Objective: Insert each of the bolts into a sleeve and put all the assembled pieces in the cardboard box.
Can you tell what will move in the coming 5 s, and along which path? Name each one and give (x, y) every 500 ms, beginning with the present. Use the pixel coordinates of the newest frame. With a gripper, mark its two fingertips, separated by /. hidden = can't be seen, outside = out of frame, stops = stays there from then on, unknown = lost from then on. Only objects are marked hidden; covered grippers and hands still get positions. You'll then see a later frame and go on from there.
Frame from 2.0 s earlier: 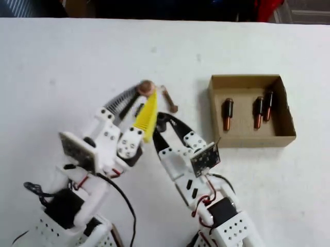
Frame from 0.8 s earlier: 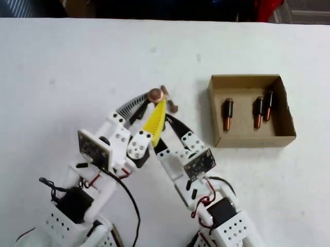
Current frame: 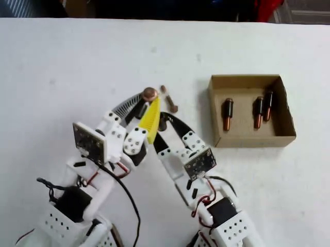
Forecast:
copper bolt: (150, 96) (150, 96) (151, 97) (153, 98) (156, 108) (157, 116) (158, 121) (159, 126) (159, 128) (188, 123) (213, 117)
black sleeve: (162, 122) (162, 122) (163, 122) (163, 122) (162, 123) (161, 125) (161, 126) (160, 128) (160, 130) (189, 125) (213, 120)
left gripper: (144, 93)/(159, 97) (144, 93)/(159, 97) (146, 94)/(160, 98) (147, 94)/(161, 99) (150, 104)/(163, 108) (145, 104)/(157, 107) (134, 95)/(146, 98) (123, 86)/(134, 89) (89, 103)/(92, 104) (79, 114)/(82, 115) (75, 125)/(77, 126)
right gripper: (156, 117)/(164, 113) (156, 117)/(164, 113) (156, 117)/(165, 112) (156, 117)/(165, 112) (155, 119)/(165, 114) (153, 121)/(164, 115) (152, 122)/(164, 116) (151, 124)/(163, 116) (151, 126)/(163, 118) (179, 121)/(192, 115) (204, 115)/(216, 111)

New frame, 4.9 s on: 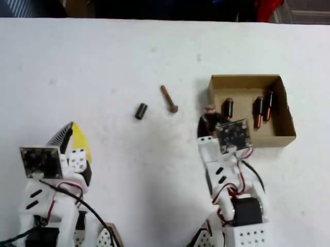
copper bolt: (211, 119) (217, 110) hidden hidden hidden hidden hidden hidden (236, 102) stops
black sleeve: (211, 122) (217, 114) hidden hidden hidden hidden hidden hidden (236, 97) stops
left gripper: (72, 122)/(74, 123) (84, 134)/(88, 134) (89, 138)/(92, 138) stops
right gripper: (203, 116)/(215, 113) (213, 109)/(224, 106) (232, 101)/(242, 100) (237, 100)/(247, 100) (234, 99)/(248, 100) (223, 92)/(239, 91) (206, 82)/(220, 80) (175, 93)/(189, 90) (144, 104)/(159, 100) (136, 110)/(151, 106) (134, 113)/(149, 110)

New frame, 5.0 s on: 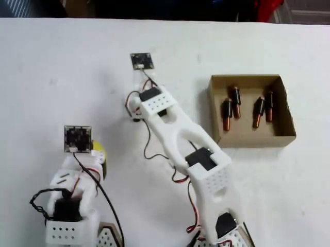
right gripper: (134, 113)/(149, 110) (134, 116)/(145, 113) (136, 115)/(144, 112) (143, 113)/(152, 110) (156, 119)/(164, 115) (172, 135)/(180, 130) (178, 149)/(186, 144) (179, 153)/(188, 149) (181, 158)/(189, 153) (186, 148)/(195, 144) (189, 145)/(197, 140)

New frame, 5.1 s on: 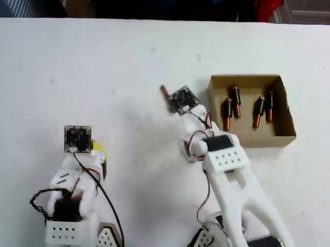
right gripper: (189, 145)/(197, 140) (192, 136)/(201, 131) (191, 141)/(200, 137) (190, 147)/(199, 142) (188, 150)/(196, 145) (186, 152)/(194, 147) (186, 152)/(194, 147) (187, 147)/(196, 143) (187, 133)/(195, 129) (188, 129)/(197, 125) (187, 131)/(198, 127)

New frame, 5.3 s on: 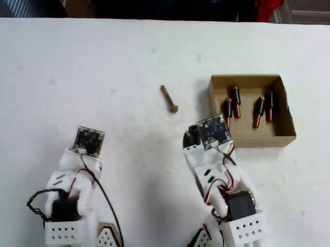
black sleeve: (195, 135) (194, 135) (193, 135) (193, 135) (193, 136) (202, 135) (210, 134) stops
left gripper: (88, 142)/(91, 143) (82, 137)/(85, 138) (73, 131)/(76, 133) (79, 128)/(82, 129) (101, 102)/(104, 104) (121, 93)/(126, 97) (139, 87)/(147, 92) (152, 92)/(163, 97) (162, 97)/(177, 100) (164, 101)/(178, 103) (166, 103)/(180, 105)
right gripper: (187, 132)/(199, 128) (186, 132)/(200, 128) (186, 132)/(199, 128) (186, 132)/(199, 128) (185, 133)/(199, 129) (194, 132)/(208, 128) (201, 130)/(215, 127) stops

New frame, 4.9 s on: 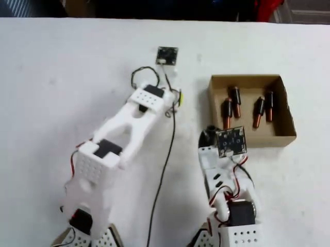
copper bolt: (169, 99) (169, 99) hidden hidden hidden hidden hidden hidden (117, 127) (117, 131) (118, 136)
left gripper: (166, 103)/(180, 105) (166, 103)/(180, 105) (166, 104)/(178, 106) (167, 105)/(176, 107) (168, 105)/(175, 107) (166, 104)/(172, 106) (141, 103)/(146, 107) (124, 111)/(127, 117) (109, 123)/(110, 129) (106, 129)/(107, 136) (106, 134)/(107, 141)

